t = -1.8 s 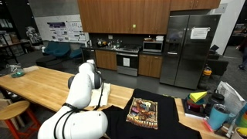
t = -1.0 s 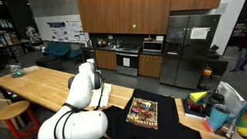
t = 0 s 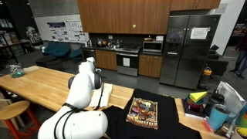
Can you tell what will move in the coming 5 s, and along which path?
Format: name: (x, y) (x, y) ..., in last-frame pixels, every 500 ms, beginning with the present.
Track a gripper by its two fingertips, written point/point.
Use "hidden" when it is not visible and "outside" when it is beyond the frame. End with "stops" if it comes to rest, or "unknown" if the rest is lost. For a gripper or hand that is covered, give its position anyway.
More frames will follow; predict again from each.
gripper: (97, 87)/(97, 87) (97, 85)/(97, 85) (99, 82)/(99, 82) (100, 81)/(100, 81) (100, 80)/(99, 80) (98, 79)/(97, 79) (97, 76)/(91, 77) (94, 75)/(87, 78) (95, 76)/(88, 79) (92, 72)/(87, 77) (88, 71)/(83, 77)

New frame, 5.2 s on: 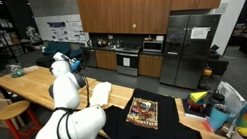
gripper: (88, 71)/(83, 77) (88, 71)/(83, 77) (91, 71)/(85, 76) (94, 71)/(88, 75) (95, 70)/(89, 74) (96, 70)/(90, 74) (97, 70)/(91, 74) (97, 70)/(91, 74) (96, 70)/(90, 74) stops

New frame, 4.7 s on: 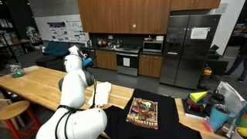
gripper: (94, 69)/(88, 73) (94, 69)/(89, 74) (95, 70)/(89, 75) (97, 69)/(91, 73) (101, 69)/(95, 72) (104, 69)/(98, 72) (111, 71)/(104, 73) (117, 74)/(110, 76) (118, 74)/(111, 77) (108, 73)/(103, 77) (97, 70)/(92, 76)

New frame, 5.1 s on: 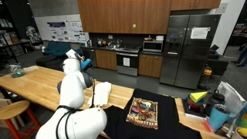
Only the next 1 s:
gripper: (93, 70)/(89, 75) (84, 68)/(79, 74) (86, 65)/(80, 71)

